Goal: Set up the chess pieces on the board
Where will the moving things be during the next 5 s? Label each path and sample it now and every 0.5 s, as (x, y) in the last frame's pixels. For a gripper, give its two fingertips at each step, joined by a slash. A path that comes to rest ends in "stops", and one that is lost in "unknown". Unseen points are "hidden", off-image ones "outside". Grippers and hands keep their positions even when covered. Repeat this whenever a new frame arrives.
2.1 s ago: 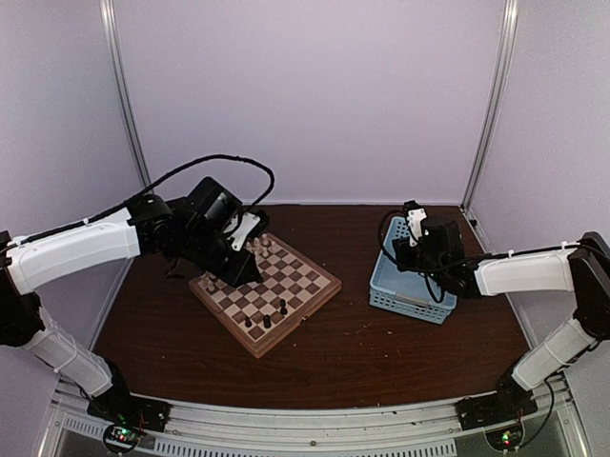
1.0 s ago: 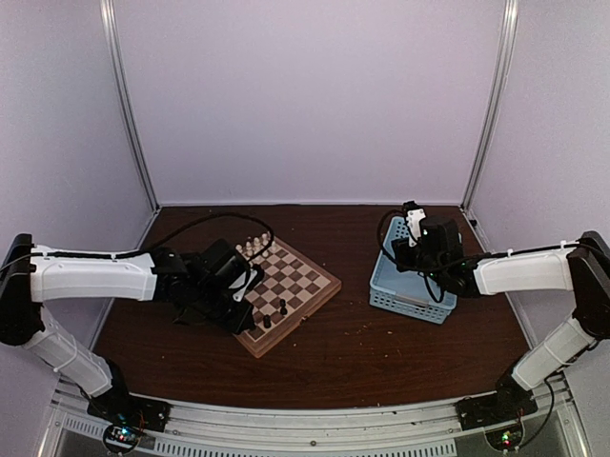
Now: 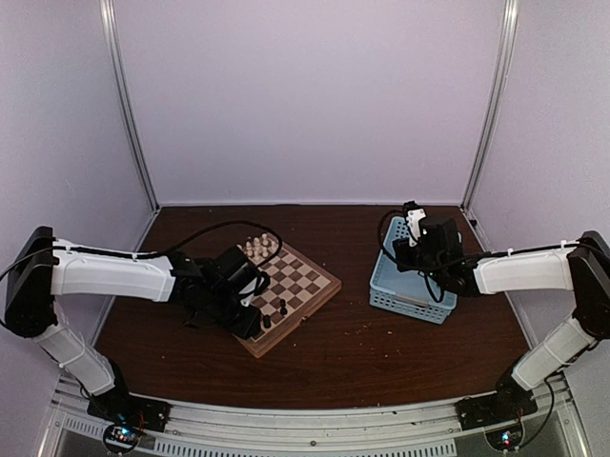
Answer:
tall dark chess piece: hidden hidden hidden (437, 270) (437, 270) (437, 270) hidden hidden (400, 233) (372, 231) (346, 230)
robot's left gripper: (248, 325)/(259, 330) (244, 295)/(258, 301) (223, 245)/(246, 252) (222, 252)/(244, 263) (216, 252)/(240, 264) (217, 255)/(240, 268) (217, 255)/(241, 268) (222, 260)/(245, 273) (229, 263)/(250, 278) (244, 250)/(264, 264) (286, 233)/(300, 237)
robot's right gripper: (394, 243)/(407, 241) (395, 244)/(408, 242) (412, 239)/(420, 239) (430, 249)/(438, 251) (433, 259)/(440, 260) (436, 269)/(442, 270) (431, 269)/(435, 270) (425, 246)/(430, 247) (402, 244)/(407, 245) (380, 233)/(383, 233) (344, 246)/(347, 244)

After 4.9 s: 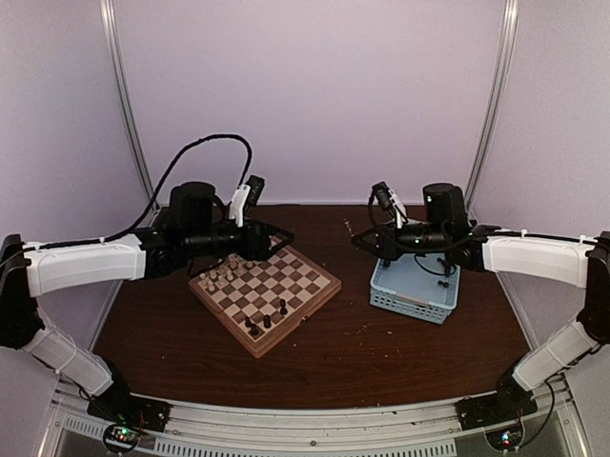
tall dark chess piece: (350, 228) (335, 233) (320, 237) (319, 241) (318, 242) (319, 242) (322, 238) (326, 213) (327, 206) (326, 204) (322, 204)
dark chess pawn: (353, 237) (338, 241) (324, 244) (322, 248) (322, 249) (323, 250) (329, 249) (338, 231) (334, 221) (332, 210) (331, 209)
robot's left gripper: (276, 231)/(293, 237) (302, 235)/(314, 235) (311, 235)/(320, 234) (316, 235)/(320, 234) (317, 237)/(321, 236) (318, 236)/(320, 236) (317, 227)/(319, 226) (315, 200)/(316, 199) (316, 192)/(316, 190) stops
robot's right gripper: (352, 241)/(355, 240) (334, 247)/(336, 244) (323, 250)/(326, 247) (321, 254)/(324, 251) (321, 254)/(324, 251) (321, 253)/(326, 248) (330, 251)/(339, 243) (336, 234)/(345, 226) (332, 224)/(339, 218) (331, 213)/(336, 209) (332, 212)/(334, 211)

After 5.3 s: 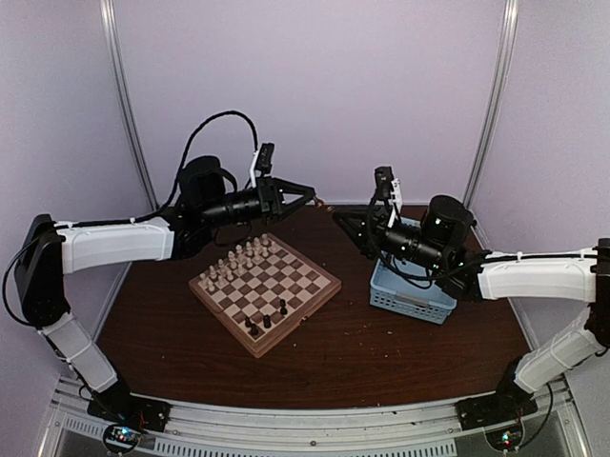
tall dark chess piece: (320, 204) (282, 234) (277, 270) (274, 301) (274, 304) (266, 298) (264, 291) (266, 285) stops
dark chess pawn: (331, 209) (353, 230) hidden hidden hidden hidden hidden hidden hidden hidden hidden
robot's left gripper: (312, 194)/(313, 192) (281, 224)/(283, 224) (275, 277)/(278, 279) (273, 293)/(276, 296) (274, 296)/(277, 298) (264, 291)/(268, 292) (263, 284)/(268, 286) (260, 280)/(272, 286) (255, 261)/(270, 267) (258, 266)/(272, 271) (262, 275)/(275, 280)
robot's right gripper: (334, 216)/(336, 215) (356, 234)/(358, 233) (358, 252)/(360, 251) (357, 251)/(360, 250) (357, 253)/(359, 252) (357, 253)/(359, 252) (356, 256)/(358, 254) stops

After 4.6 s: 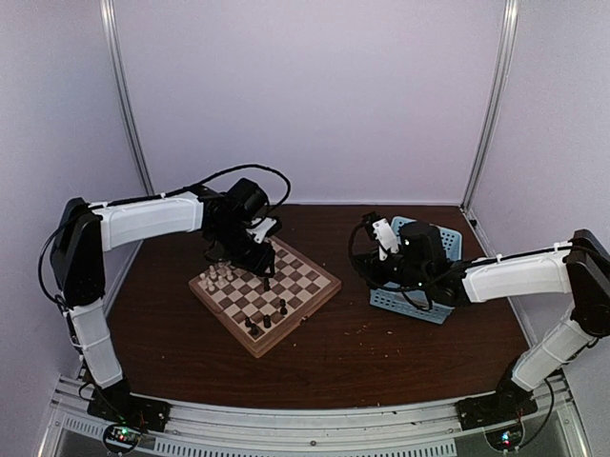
tall dark chess piece: (266, 283) (266, 283) (266, 283) (266, 283) (262, 285) (267, 296) (271, 305) (273, 309) stops
robot's left gripper: (259, 270)/(272, 275) (262, 276)/(275, 281) (265, 279)/(272, 282) (266, 279)/(269, 280) (261, 279)/(264, 280) (266, 292)/(269, 293) (271, 302)/(274, 303) (272, 304)/(275, 306) (274, 307)/(278, 309) (270, 305)/(280, 312) (259, 279)/(271, 286)
robot's right gripper: (354, 259)/(356, 258) (353, 259)/(356, 258) (353, 259)/(356, 258) (353, 259)/(356, 258) (353, 260)/(355, 259) (352, 258)/(355, 257) (352, 259)/(354, 258) (352, 259)/(354, 258) (352, 259)/(354, 258) (352, 259)/(354, 258) (339, 263)/(341, 262)

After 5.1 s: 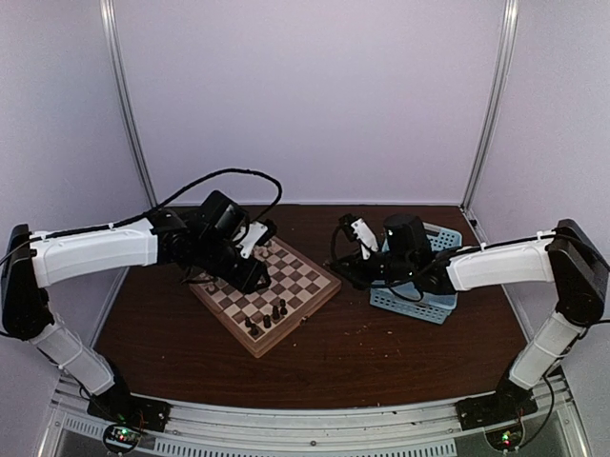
dark chess pawn: (328, 264) (317, 258) (321, 271) (324, 279) (323, 280) (322, 281) (322, 281) (322, 281) (322, 281) (322, 281) (303, 269)
robot's left gripper: (257, 276)/(270, 284) (255, 260)/(268, 269) (246, 260)/(259, 268) (241, 262)/(255, 270) (240, 263)/(254, 271) (248, 262)/(261, 270) (286, 255)/(300, 263) (309, 269)/(323, 277) (314, 273)/(326, 281) (319, 276)/(326, 280) (316, 277)/(318, 279)
robot's right gripper: (332, 266)/(334, 265) (308, 256)/(310, 255) (325, 271)/(327, 270) (329, 278)/(331, 277) (321, 282)/(329, 278) (322, 271)/(333, 266) (359, 244)/(370, 238) (374, 250)/(387, 245) (378, 241)/(391, 237) (382, 241)/(396, 237) (383, 240)/(396, 237)

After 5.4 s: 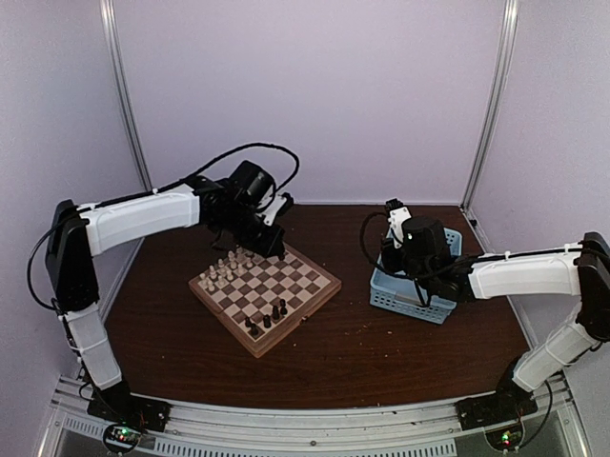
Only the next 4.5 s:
dark chess pawn: (281, 256) (260, 282) (256, 302) (256, 312) stops
robot's left gripper: (280, 253)/(283, 253) (255, 283)/(257, 284) (255, 297)/(257, 298) (254, 307)/(256, 307) (254, 307)/(257, 308) (255, 308)/(259, 309) (252, 310)/(261, 312) (246, 292)/(256, 294) (247, 262)/(256, 265) (248, 249)/(257, 254)
robot's right gripper: (383, 241)/(396, 237) (382, 243)/(395, 239) (382, 243)/(395, 239) (381, 244)/(394, 240) (381, 244)/(394, 240) (380, 244)/(393, 240) (380, 245)/(393, 241) (380, 246)/(393, 241) (389, 240)/(401, 237) (437, 225)/(446, 225)

